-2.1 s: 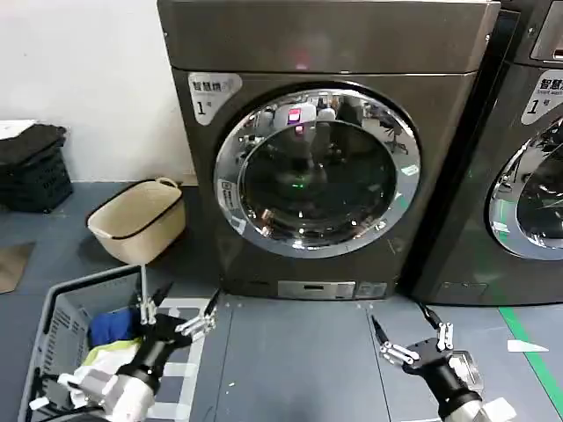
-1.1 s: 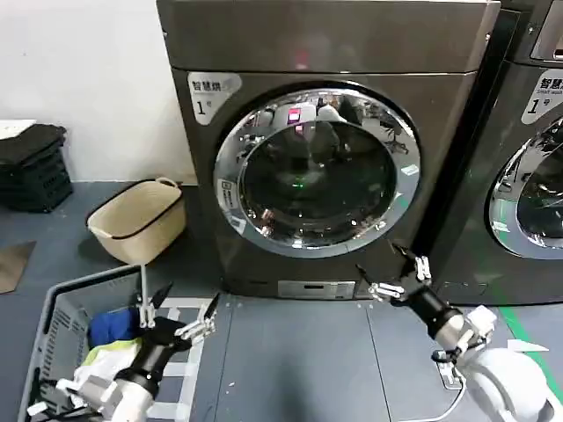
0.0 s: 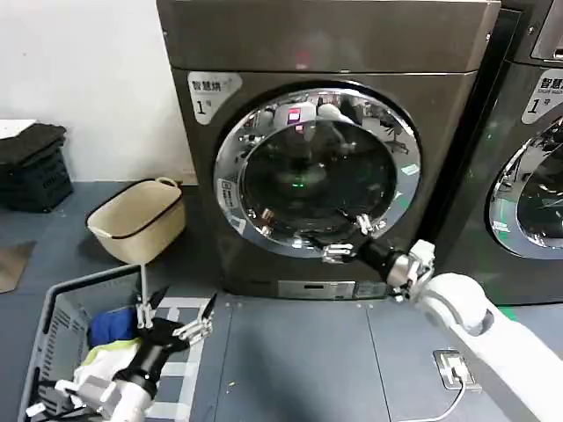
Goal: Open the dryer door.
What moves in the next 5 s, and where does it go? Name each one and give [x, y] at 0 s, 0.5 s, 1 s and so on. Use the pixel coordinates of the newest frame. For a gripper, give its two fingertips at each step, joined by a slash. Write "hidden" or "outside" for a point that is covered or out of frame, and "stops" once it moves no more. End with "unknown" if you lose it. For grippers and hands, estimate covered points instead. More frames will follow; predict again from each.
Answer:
right gripper: [299, 235]/[338, 209] [279, 224]/[316, 200] [266, 221]/[300, 199] [255, 225]/[288, 199] [245, 225]/[276, 200] [231, 222]/[264, 198] [224, 221]/[256, 197] [218, 219]/[249, 195] [212, 218]/[243, 193] stops

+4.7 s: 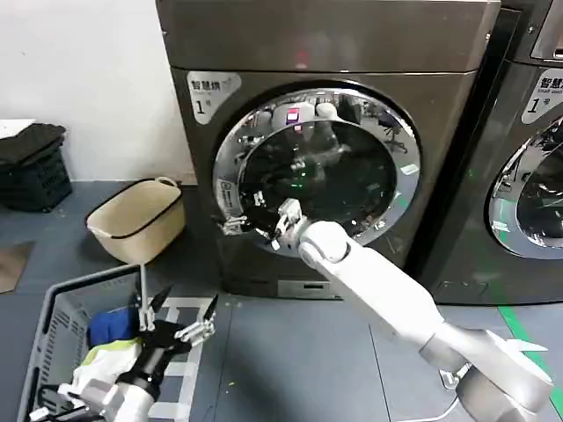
round glass dryer door with chrome rim: [317, 172] [317, 172] [313, 176] [308, 183] [305, 192] [311, 203] [322, 215] [333, 226] [344, 233] [346, 235] [351, 238]
left gripper: [172, 285]/[218, 295] [172, 286]/[218, 295] [171, 288]/[217, 295] [156, 278]/[200, 289] [140, 259]/[181, 272] [145, 243]/[182, 260] [165, 233]/[198, 253] [186, 222]/[214, 247] [220, 231]/[246, 264] [263, 234]/[283, 277] [287, 237]/[305, 280]
right gripper: [210, 216]/[241, 191] [208, 216]/[238, 191] [203, 230]/[234, 199] [199, 250]/[232, 212] [199, 274]/[231, 229] [218, 299]/[242, 245] [246, 323]/[261, 261] [275, 348]/[280, 277] [325, 365]/[320, 296] [394, 357]/[394, 298] outside

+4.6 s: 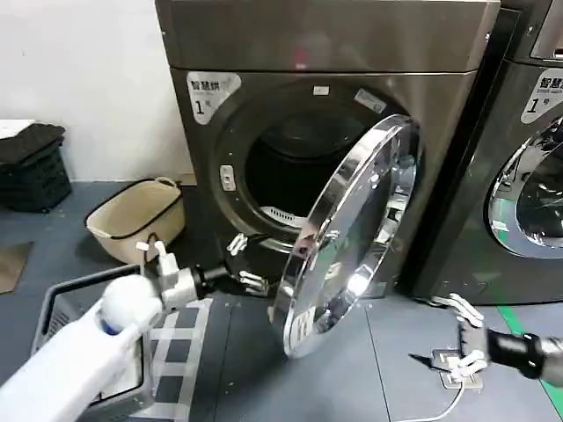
round glass dryer door with chrome rim: [347, 235] [352, 238] [362, 244] [376, 251] [404, 261] [439, 269] [484, 270] [515, 260] [523, 252] stops
left gripper: [272, 235]/[290, 279] [291, 238]/[309, 281] [312, 237]/[330, 282] [333, 232]/[355, 280] [351, 226]/[384, 274] [368, 219]/[408, 264] [390, 212]/[435, 248] [396, 204]/[436, 236] [383, 206]/[419, 238] [366, 215]/[401, 248] [350, 225]/[384, 257]

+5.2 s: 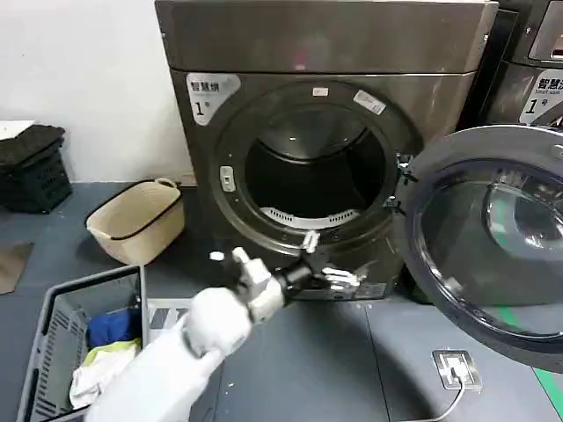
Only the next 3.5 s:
left gripper: [343, 229]/[376, 261] [246, 244]/[282, 267] [160, 278]/[200, 283] [108, 315]/[144, 308] [80, 344]/[114, 338] [69, 358]/[103, 352] [71, 362]/[104, 356] [72, 366]/[106, 360]

